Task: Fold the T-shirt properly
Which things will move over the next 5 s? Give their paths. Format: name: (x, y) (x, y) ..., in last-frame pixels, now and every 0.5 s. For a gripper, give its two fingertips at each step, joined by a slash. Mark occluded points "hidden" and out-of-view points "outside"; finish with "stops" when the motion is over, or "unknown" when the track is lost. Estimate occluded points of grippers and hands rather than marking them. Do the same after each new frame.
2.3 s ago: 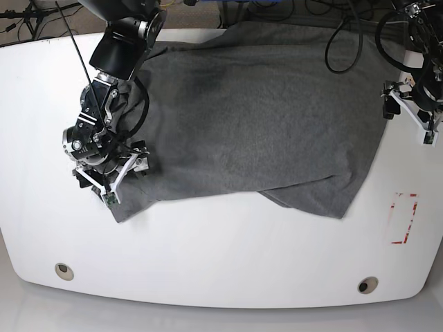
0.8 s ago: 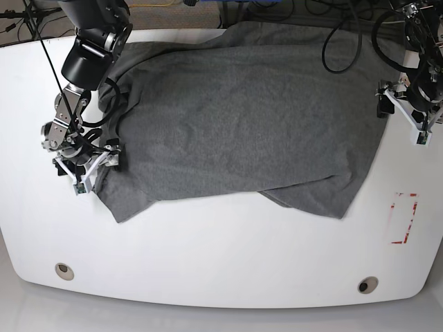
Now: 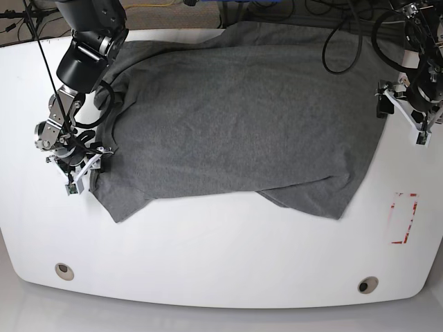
grey T-shirt: (244, 117) (244, 117) (244, 117) (244, 117) (244, 117) (244, 117) (244, 117) (244, 117) (244, 117) (245, 119) (245, 130)
robot's left gripper: (410, 127)/(381, 122) (411, 132)/(382, 127) (413, 155)/(383, 151) (415, 164)/(386, 161) (416, 179)/(390, 185) (381, 197)/(358, 205) (362, 204)/(340, 212) (331, 207)/(311, 211) (324, 204)/(321, 205) (337, 198)/(336, 198) (368, 216)/(366, 216)
robot's right gripper: (100, 172)/(86, 173) (93, 172)/(92, 172) (100, 171)/(86, 172) (100, 171)/(87, 172) (94, 174)/(93, 175) (100, 174)/(99, 174) (100, 175)/(99, 175) (100, 175)/(99, 175) (100, 175)/(99, 175) (91, 179)/(90, 179) (75, 188)/(74, 188)

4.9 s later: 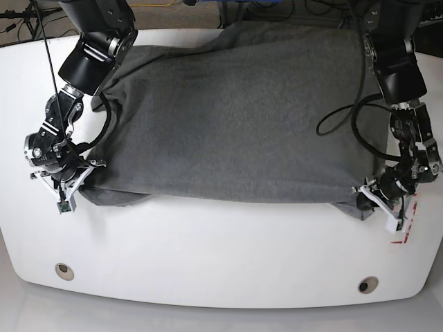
grey T-shirt: (246, 120) (240, 168) (234, 216) (265, 275) (271, 295) (254, 290) (242, 281) (248, 284) (263, 295) (236, 287) (230, 243)
robot's left gripper: (364, 211)/(362, 212) (376, 242)/(375, 242) (387, 297)/(385, 297) outside outside outside outside outside outside outside (408, 287)/(406, 287)
robot's right gripper: (79, 187)/(78, 187) (73, 211)/(72, 212) (55, 279)/(54, 279) outside outside outside outside outside outside outside (37, 247)/(36, 247)

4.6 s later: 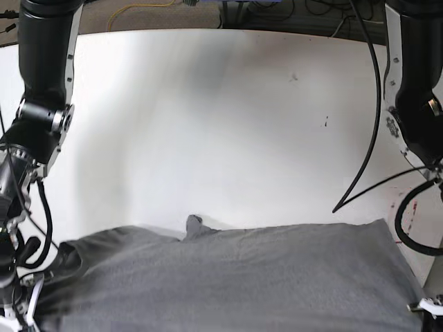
grey T-shirt: (228, 285) (230, 232) (232, 179) (235, 163) (240, 152) (245, 142) (248, 136) stops
robot's left gripper: outside (406, 264)/(404, 264) (395, 171)/(394, 171) (387, 121)/(385, 121) (390, 110)/(389, 109) (393, 100)/(392, 99) (416, 93)/(389, 82) (424, 110)/(398, 97) (437, 121)/(410, 110) (408, 144)/(383, 138) (416, 134)/(393, 128)
robot's right gripper: outside (47, 230)/(46, 230) (59, 169)/(58, 169) (79, 125)/(78, 125) (85, 101)/(84, 101) (88, 86)/(87, 87) (103, 70)/(72, 84) (111, 80)/(84, 91) (110, 99)/(82, 108) (115, 133)/(86, 140) (102, 103)/(74, 111)

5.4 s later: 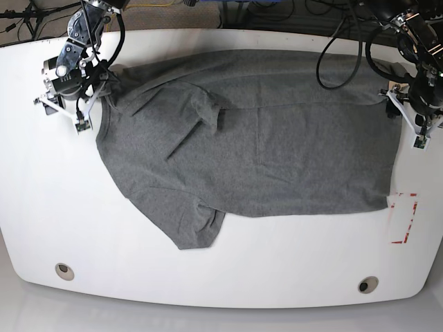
grey T-shirt: (251, 138) (251, 138) (251, 138) (251, 138) (251, 138) (243, 136) (229, 131) (225, 129) stops
robot's left gripper: (414, 128)/(391, 122) (414, 121)/(392, 114) (415, 129)/(392, 123) (388, 116)/(387, 116) (386, 80)/(384, 80) (384, 84)/(382, 83) (391, 70)/(389, 70) (395, 84)/(394, 84) (397, 102)/(395, 102) (356, 94)/(355, 93) (374, 87)/(372, 86)
robot's right gripper: (94, 95)/(66, 103) (98, 85)/(70, 94) (91, 129)/(75, 133) (116, 112)/(116, 112) (111, 81)/(110, 82) (109, 89)/(108, 89) (88, 68)/(87, 68) stops

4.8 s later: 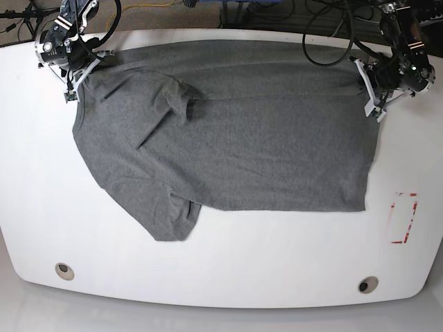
robot's left gripper: (363, 88)/(361, 87) (404, 90)/(402, 89) (403, 124)/(401, 123) (376, 118)/(357, 108) (370, 98)/(351, 91) (390, 99)/(372, 91) (398, 124)/(380, 116) (383, 137)/(365, 126) (385, 135)/(367, 125) (387, 134)/(369, 124) (389, 133)/(370, 123)
robot's right gripper: (89, 66)/(88, 66) (89, 67)/(88, 67) (89, 67)/(88, 67) (88, 68)/(88, 69) (89, 69)/(88, 69) (89, 72)/(88, 73) (89, 74)/(88, 74) (91, 72)/(91, 72) (93, 79)/(66, 81) (76, 84)/(49, 86) (81, 74)/(63, 76)

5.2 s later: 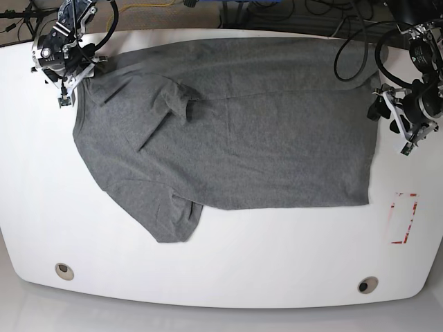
robot's right gripper: (85, 73)/(67, 75) (74, 70)/(56, 72) (65, 86)/(47, 89) (106, 119)/(87, 124) (132, 142)/(113, 148) (144, 150)/(126, 156) (148, 149)/(131, 154) (145, 141)/(128, 145) (134, 142)/(131, 143) (126, 146)/(124, 147) (123, 154)/(121, 155)

